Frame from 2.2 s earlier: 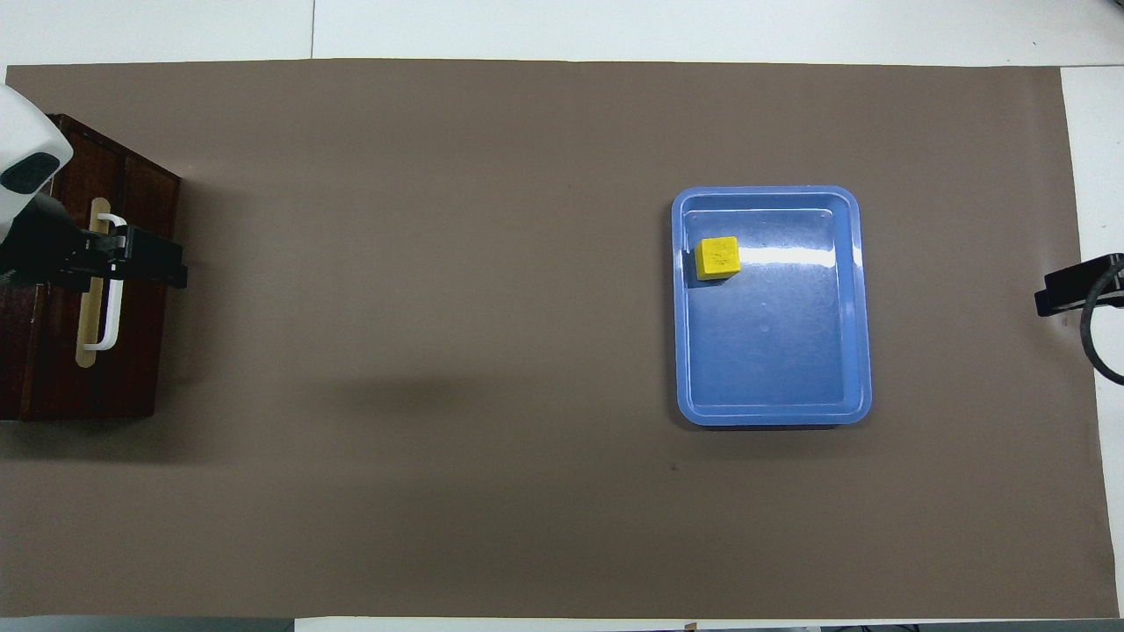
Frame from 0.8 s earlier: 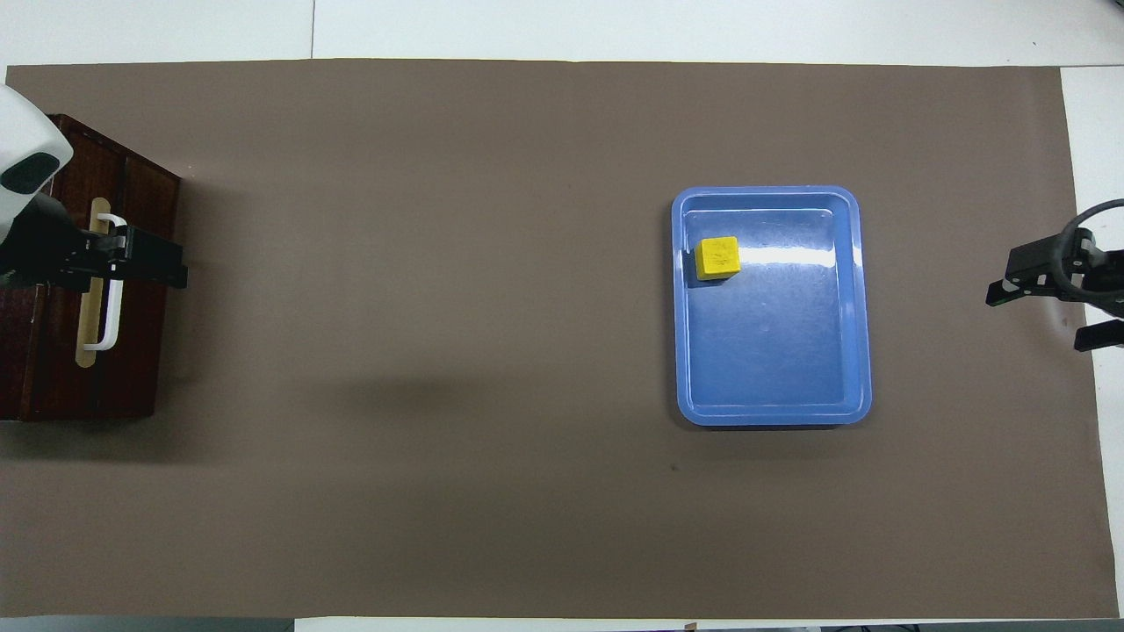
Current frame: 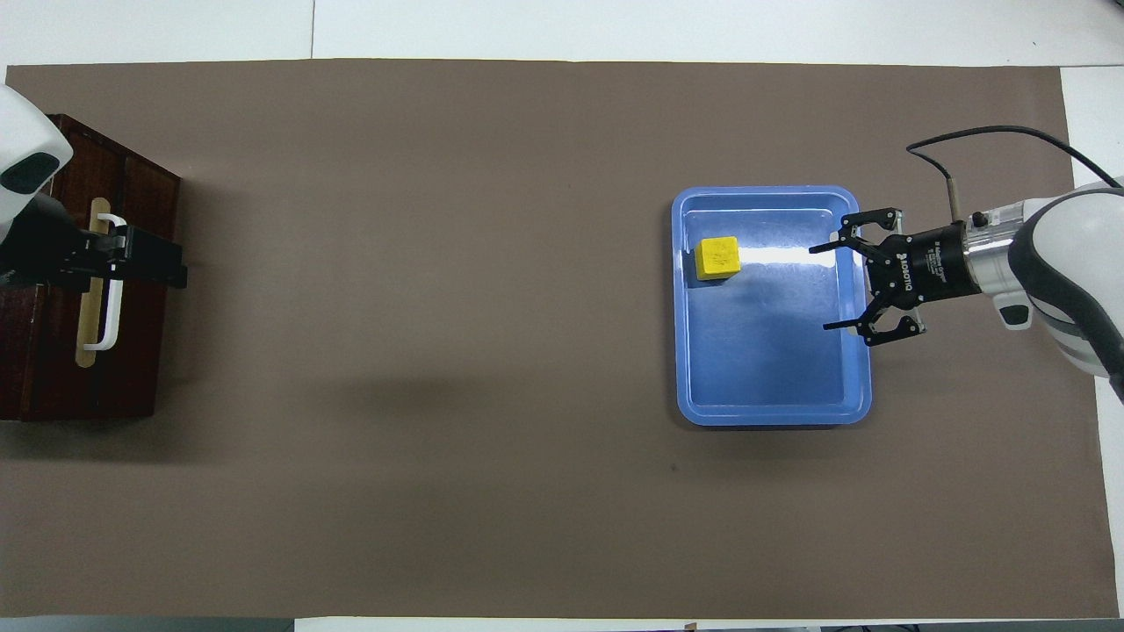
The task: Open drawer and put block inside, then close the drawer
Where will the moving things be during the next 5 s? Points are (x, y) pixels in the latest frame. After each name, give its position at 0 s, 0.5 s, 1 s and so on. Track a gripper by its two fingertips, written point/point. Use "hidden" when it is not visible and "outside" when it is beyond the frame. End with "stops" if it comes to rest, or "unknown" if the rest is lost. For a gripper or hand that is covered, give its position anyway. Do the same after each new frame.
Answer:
yellow block: (718, 258) (718, 258) (718, 258) (718, 258) (718, 258) (718, 258) (717, 258) (711, 258) (721, 253) (732, 248) (751, 250)
wooden drawer with white handle: (56, 276) (56, 276) (56, 276) (56, 276) (56, 276) (56, 276) (56, 276) (56, 276) (59, 276) (63, 276) (95, 276)
robot's left gripper: (173, 273)/(81, 278) (173, 273)/(81, 278) (174, 273)/(82, 278) (174, 274)/(81, 278) (169, 258)/(73, 261) (155, 241)/(57, 236) (163, 243)/(76, 232) (160, 252)/(76, 241) (175, 263)/(94, 247) (202, 267)/(125, 249) (258, 269)/(185, 243)
robot's right gripper: (822, 322)/(809, 253) (765, 295)/(756, 232) (747, 283)/(742, 221) (732, 282)/(726, 221) (726, 286)/(720, 225) (726, 286)/(719, 226) (718, 277)/(713, 239) (710, 274)/(707, 238) (711, 271)/(707, 236) (734, 267)/(725, 228) (760, 265)/(750, 218)

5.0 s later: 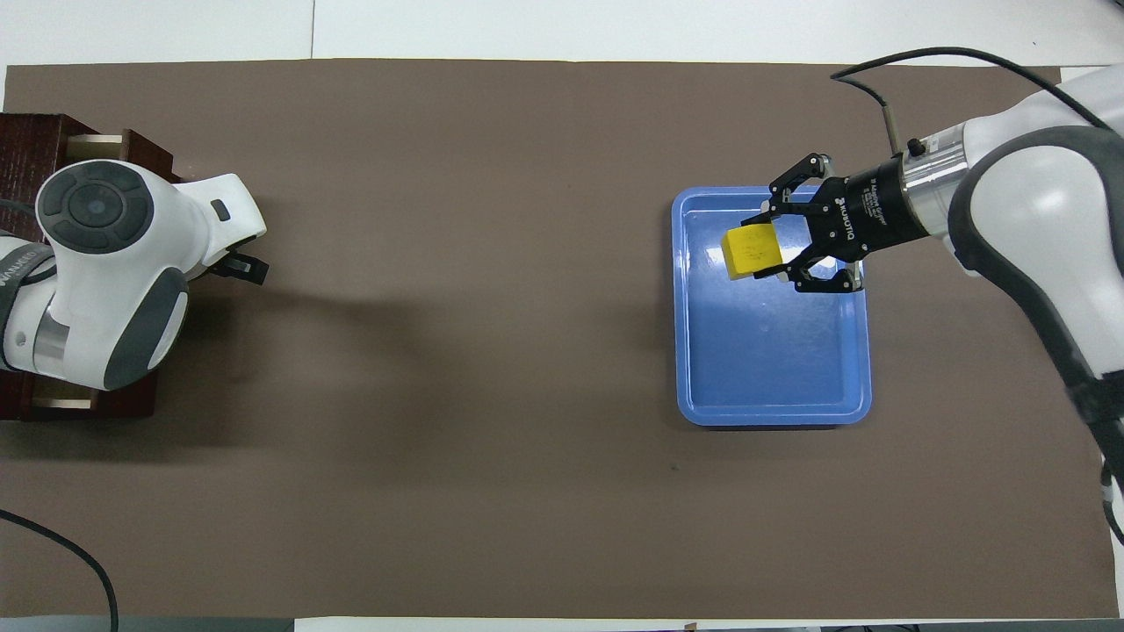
yellow block: (752, 251) (745, 239) (745, 238) (709, 236) (618, 232) (562, 244) (493, 266) (481, 277) (474, 279) stops
wooden drawer with white handle: (93, 276) (119, 276) stops
robot's left gripper: (256, 268)/(183, 242) (265, 273)/(192, 246) (265, 262)/(186, 239) (277, 224)/(186, 250) (327, 212)/(284, 294) (324, 198)/(315, 289) (354, 210)/(353, 294) (377, 218)/(378, 303) (424, 241)/(428, 327) (453, 251)/(459, 335) (448, 257)/(451, 310)
robot's right gripper: (760, 266)/(751, 219) (747, 263)/(738, 213) (748, 262)/(739, 213) (736, 261)/(728, 212) (617, 257)/(616, 205) (526, 272)/(527, 218) (484, 298)/(483, 247) (481, 301)/(480, 251) (476, 304)/(475, 254) stops

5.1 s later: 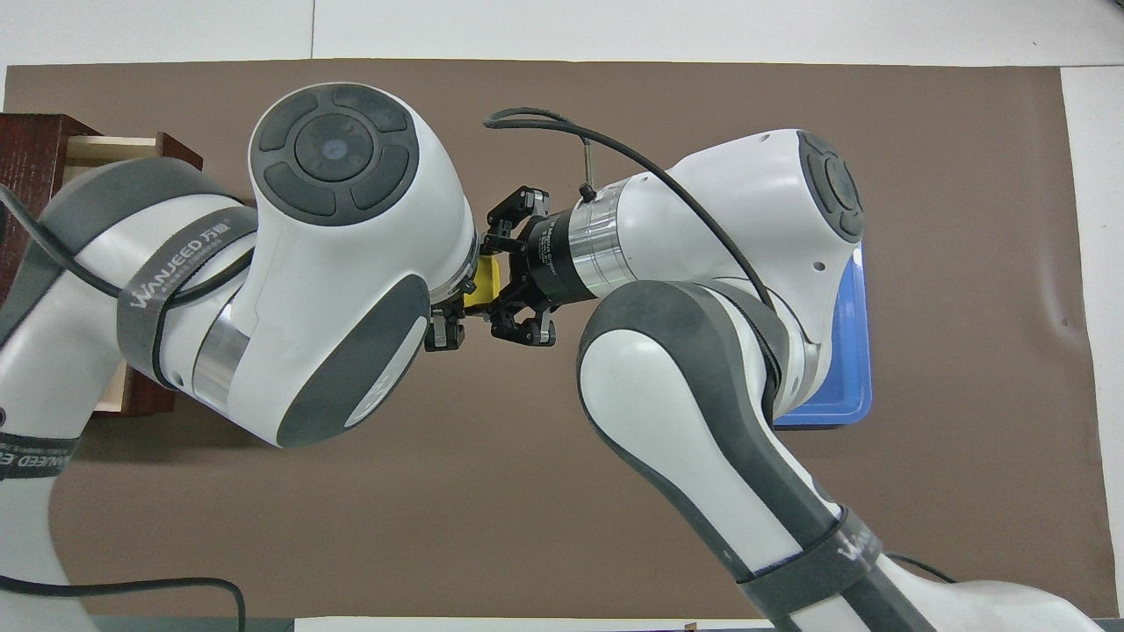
yellow block: (471, 281) (471, 282) (459, 277) (376, 251) (203, 231) (93, 235) (93, 247) (111, 256) (121, 264) stops
robot's left gripper: (448, 258)/(451, 308) (448, 258)/(451, 307) (446, 256)/(449, 306) (337, 218)/(335, 268) (158, 198)/(147, 246) (64, 209)/(54, 256) (81, 222)/(74, 266) (103, 237)/(98, 279) (110, 243)/(107, 285) (99, 215)/(91, 290) (189, 212)/(173, 288)
robot's right gripper: (473, 307)/(471, 256) (473, 306)/(472, 256) (486, 316)/(485, 229) (711, 215)/(723, 131) (873, 234)/(860, 150) (1011, 267)/(952, 204) outside/(1042, 281) outside/(1081, 338) outside/(1035, 309) outside/(1044, 293) outside/(1047, 292)

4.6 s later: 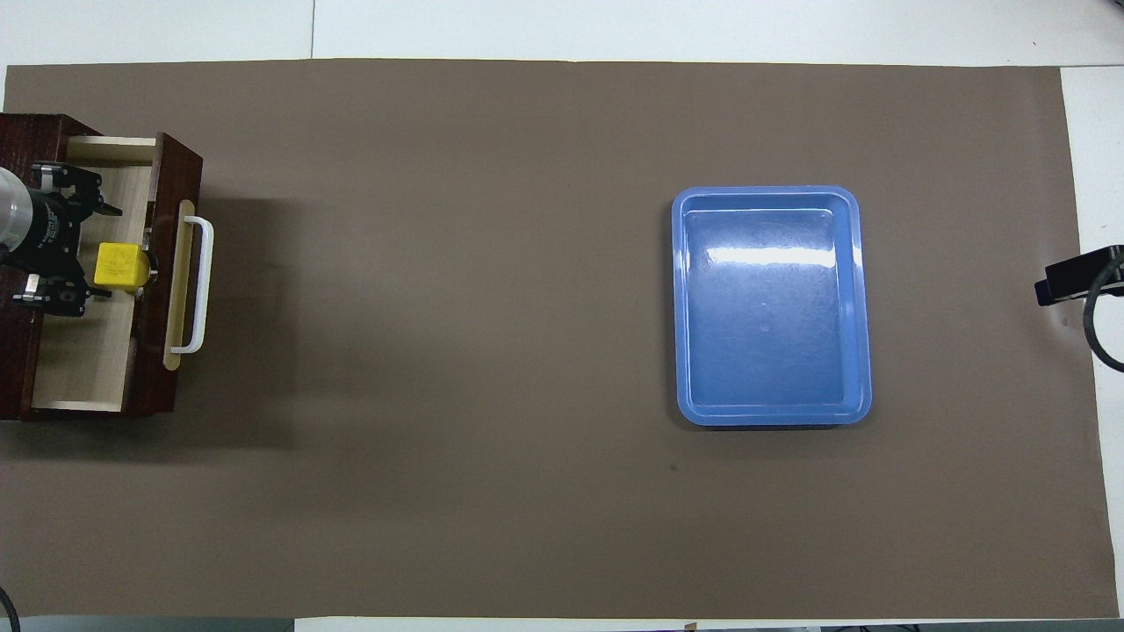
wooden drawer with white handle: (119, 276) (119, 276) (119, 276) (109, 276) (80, 276) (57, 276) stops
robot's left gripper: (104, 211)/(94, 287) (191, 217)/(175, 292) (191, 232)/(173, 304) (176, 233)/(156, 303) (117, 224)/(96, 295) (81, 222)/(60, 294) (99, 213)/(74, 285) (134, 208)/(84, 281) (151, 268)/(61, 302) (176, 290)/(84, 302) (182, 301)/(89, 305)

